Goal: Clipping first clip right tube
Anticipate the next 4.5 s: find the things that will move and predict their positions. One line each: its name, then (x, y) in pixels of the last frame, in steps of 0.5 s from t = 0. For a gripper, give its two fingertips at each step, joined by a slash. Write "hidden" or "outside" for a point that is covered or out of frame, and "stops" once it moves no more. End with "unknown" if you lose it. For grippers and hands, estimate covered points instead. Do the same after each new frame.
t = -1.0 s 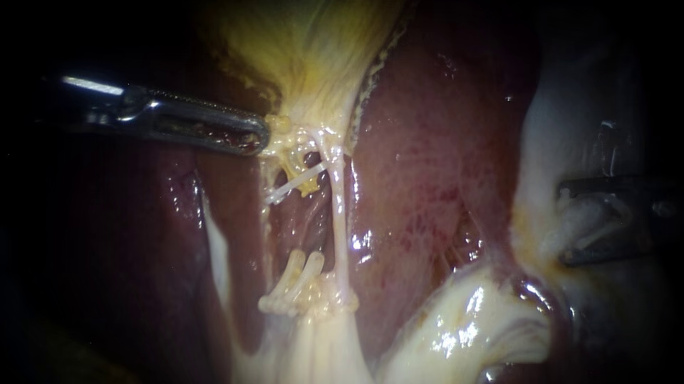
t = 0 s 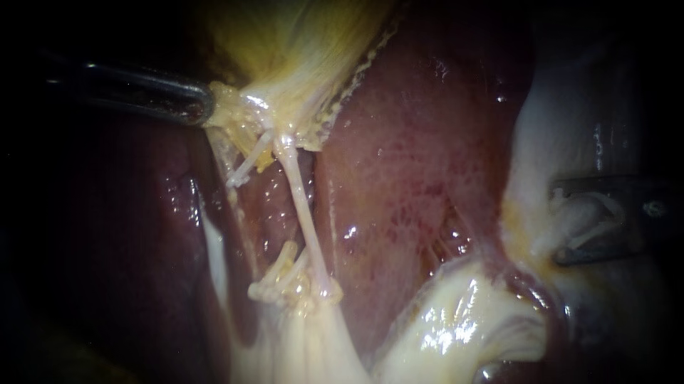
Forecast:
white surgical clip: (589, 220) (547, 223) (487, 227) (430, 240) (396, 252) (371, 245) (331, 254) (317, 275) (317, 281) (315, 282)
right gripper: (555, 186)/(556, 259) (510, 190)/(510, 264) (451, 198)/(447, 274) (395, 211)/(389, 285) (364, 225)/(360, 295) (340, 223)/(332, 287) (303, 235)/(293, 296) (288, 257)/(283, 321) (286, 271)/(281, 320) (280, 286)/(275, 306)

